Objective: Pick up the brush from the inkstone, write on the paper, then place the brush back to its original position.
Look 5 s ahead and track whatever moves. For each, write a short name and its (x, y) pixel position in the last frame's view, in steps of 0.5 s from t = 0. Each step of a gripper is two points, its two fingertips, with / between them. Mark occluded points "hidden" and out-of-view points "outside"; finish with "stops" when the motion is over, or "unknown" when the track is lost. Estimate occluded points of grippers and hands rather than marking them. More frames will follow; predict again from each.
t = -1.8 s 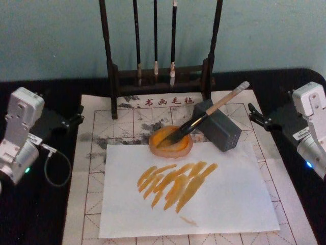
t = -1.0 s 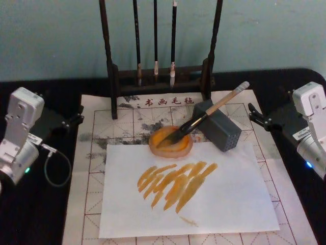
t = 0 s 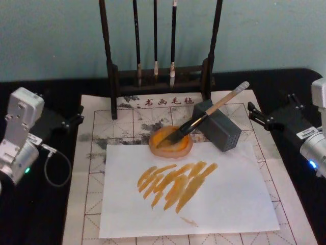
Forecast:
robot's right gripper: (251, 103)/(280, 91) (244, 100)/(269, 95) (235, 96)/(255, 100) (229, 91)/(246, 99) (225, 86)/(239, 97) (227, 86)/(239, 99) (227, 86)/(239, 100) (227, 86)/(239, 100) (227, 86)/(239, 100) (227, 87)/(238, 99) (230, 90)/(235, 96)

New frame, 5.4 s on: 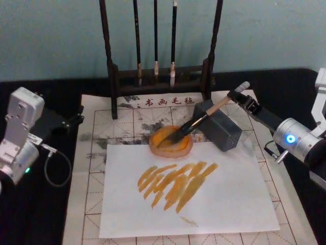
large wooden-handled calligraphy brush: (201, 118) (201, 118) (202, 114) (197, 115) (192, 117) (187, 118) (180, 123) (172, 127) (168, 130) (165, 132) (163, 134)
robot's right gripper: (232, 92)/(235, 95) (232, 92)/(235, 95) (234, 87)/(236, 90) (236, 80)/(237, 84) (231, 79)/(233, 82) (219, 86)/(221, 88) (205, 87)/(207, 89) (197, 90)/(200, 91) (190, 95)/(193, 95) (187, 98)/(189, 98) (184, 99)/(187, 99)

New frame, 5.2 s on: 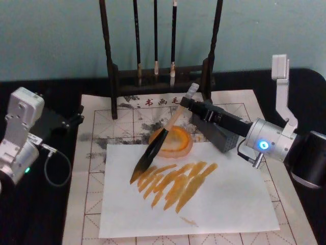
large wooden-handled calligraphy brush: (162, 135) (163, 134) (167, 130) (170, 128) (171, 126) (176, 118) (182, 115) (188, 111) (193, 108) (196, 110) (197, 111)
robot's right gripper: (184, 99)/(187, 99) (186, 98)/(189, 98) (190, 94)/(193, 94) (192, 92)/(195, 91) (193, 90)/(196, 90) (200, 84)/(203, 84) (210, 77)/(212, 78) (216, 75)/(219, 77) (220, 78)/(223, 80) (223, 79)/(226, 81) (225, 83)/(228, 84)

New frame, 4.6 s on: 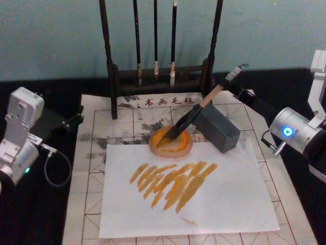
large wooden-handled calligraphy brush: (197, 110) (197, 112) (198, 114) stops
robot's right gripper: (224, 80)/(227, 81) (225, 84)/(228, 86) (227, 87)/(230, 89) (228, 90)/(231, 92) (228, 91)/(231, 93) (228, 91)/(231, 93) (228, 91)/(231, 93) (224, 88)/(233, 95) (222, 86)/(236, 97) (223, 86)/(237, 96) (234, 91)/(252, 95)

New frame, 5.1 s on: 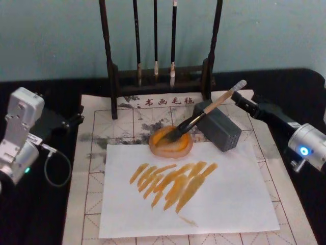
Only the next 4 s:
robot's right gripper: (235, 93)/(255, 95) (235, 107)/(258, 103) stops

